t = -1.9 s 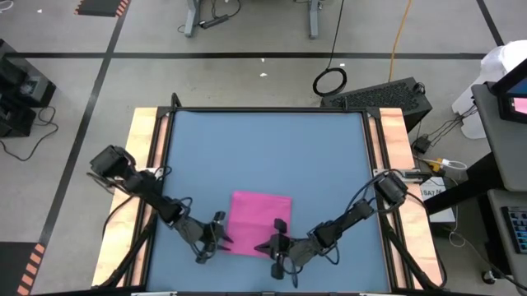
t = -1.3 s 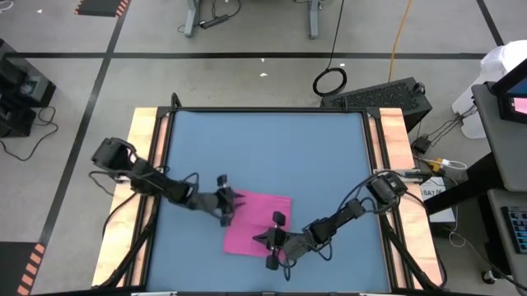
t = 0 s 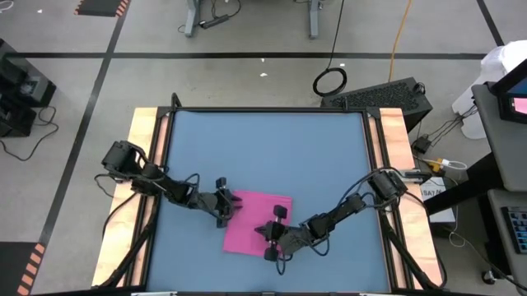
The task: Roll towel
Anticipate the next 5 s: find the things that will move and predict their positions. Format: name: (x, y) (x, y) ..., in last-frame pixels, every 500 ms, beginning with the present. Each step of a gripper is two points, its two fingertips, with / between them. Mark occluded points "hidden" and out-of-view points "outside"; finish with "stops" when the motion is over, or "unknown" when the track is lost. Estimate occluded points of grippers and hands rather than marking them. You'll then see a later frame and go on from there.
robot's left gripper: (240, 200)/(240, 207) (240, 197)/(240, 204) (240, 203)/(240, 210) (240, 197)/(240, 203) (240, 204)/(240, 211) (234, 223)/(232, 230) (228, 230)/(227, 237) (228, 228)/(227, 235) (228, 229)/(227, 236) (230, 232)/(229, 239) (231, 223)/(231, 230)
robot's right gripper: (255, 230)/(255, 230) (256, 226)/(256, 226) (268, 202)/(268, 202) (276, 195)/(276, 195) (275, 211)/(275, 211) (279, 233)/(279, 233) (273, 241)/(273, 239) (276, 237)/(277, 235) (276, 239)/(276, 237) (276, 239)/(277, 237) (276, 235)/(276, 233)

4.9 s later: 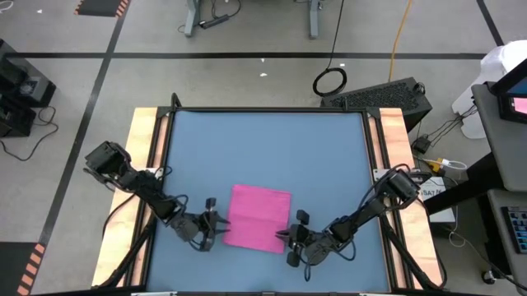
robot's left gripper: (231, 224)/(230, 231) (232, 231)/(231, 238) (229, 244)/(226, 252) (231, 243)/(228, 256) (233, 245)/(230, 258) (247, 248)/(244, 262) (258, 241)/(255, 254) (257, 239)/(254, 251) (257, 238)/(254, 251) (258, 240)/(255, 252) (264, 242)/(261, 255)
robot's right gripper: (276, 235)/(276, 233) (276, 252)/(277, 247) (277, 258)/(278, 247) (280, 258)/(281, 246) (279, 258)/(281, 247) (279, 258)/(281, 247) (277, 253)/(279, 244) (281, 254)/(284, 242) (276, 253)/(277, 243) (277, 247)/(278, 244) (275, 245)/(275, 245)

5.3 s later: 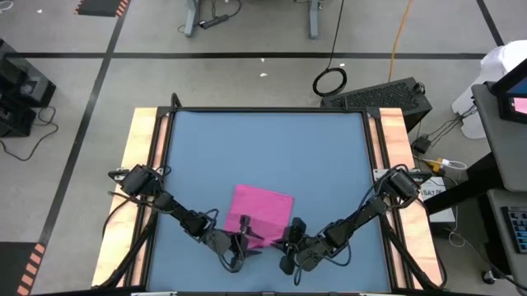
robot's left gripper: (265, 240)/(262, 253) (270, 240)/(269, 253) (270, 243)/(270, 245) (271, 247)/(271, 248) (270, 249)/(270, 250) (270, 249)/(270, 250) (270, 249)/(270, 250) (264, 251)/(261, 261) (242, 241)/(240, 253) (242, 235)/(241, 247) (246, 234)/(246, 246)
robot's right gripper: (272, 243)/(272, 243) (272, 243)/(272, 243) (272, 243)/(272, 243) (282, 259)/(281, 245) (279, 256)/(278, 245) (276, 254)/(275, 246) (276, 252)/(275, 251) (276, 251)/(276, 251) (276, 247)/(276, 247) (277, 240)/(277, 240) (278, 234)/(278, 234)

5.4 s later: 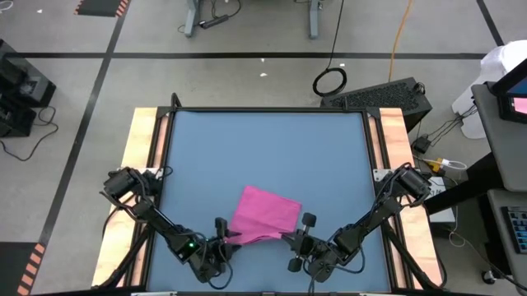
robot's left gripper: (241, 233)/(240, 244) (239, 234)/(238, 239) (233, 246)/(233, 247) (238, 244)/(237, 245) (239, 242)/(239, 243) (239, 243)/(239, 244) (237, 244)/(236, 249) (229, 248)/(226, 259) (232, 245)/(231, 256) (232, 241)/(232, 248) (230, 246)/(230, 247)
robot's right gripper: (279, 233)/(279, 233) (279, 233)/(279, 233) (278, 246)/(278, 246) (278, 251)/(278, 251) (278, 255)/(278, 250) (277, 254)/(277, 253) (279, 247)/(279, 246) (279, 242)/(279, 242) (277, 238)/(277, 238) (277, 239)/(277, 239) (279, 245)/(279, 245)

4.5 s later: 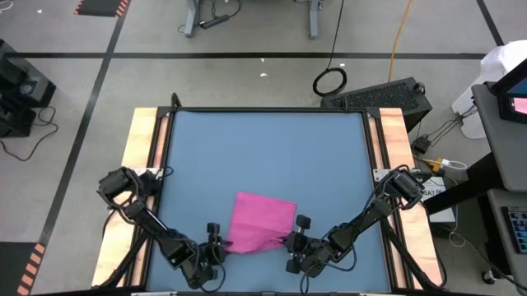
pink towel: (260, 223) (259, 226) (262, 228) (264, 235) (264, 244) (265, 242) (268, 238) (266, 245) (264, 245) (264, 243) (264, 240)
robot's left gripper: (232, 241)/(232, 248) (230, 246)/(230, 247) (233, 255)/(233, 255) (235, 260)/(235, 261) (237, 253)/(237, 253) (233, 267)/(233, 268) (236, 254)/(235, 254) (230, 264)/(230, 265) (234, 246)/(233, 247) stops
robot's right gripper: (277, 239)/(277, 239) (279, 245)/(279, 245) (282, 256)/(282, 256) (287, 265)/(287, 265) (288, 263)/(288, 263) (288, 275)/(288, 275) (286, 268)/(286, 268) (286, 288)/(286, 288) (286, 273)/(286, 273) (287, 265)/(287, 264) (292, 255)/(293, 247)

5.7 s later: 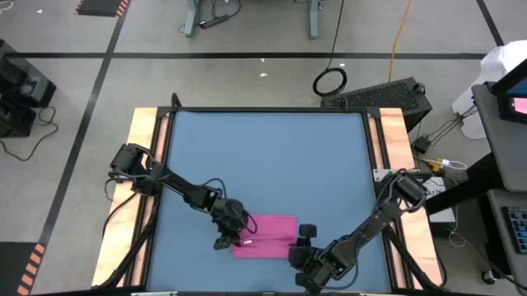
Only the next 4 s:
robot's left gripper: (240, 244)/(240, 244) (242, 243)/(242, 243) (240, 230)/(238, 237) (239, 245)/(234, 256) (245, 244)/(241, 263) (247, 242)/(244, 258) (245, 241)/(244, 251) (245, 246)/(245, 246) (244, 247)/(244, 250)

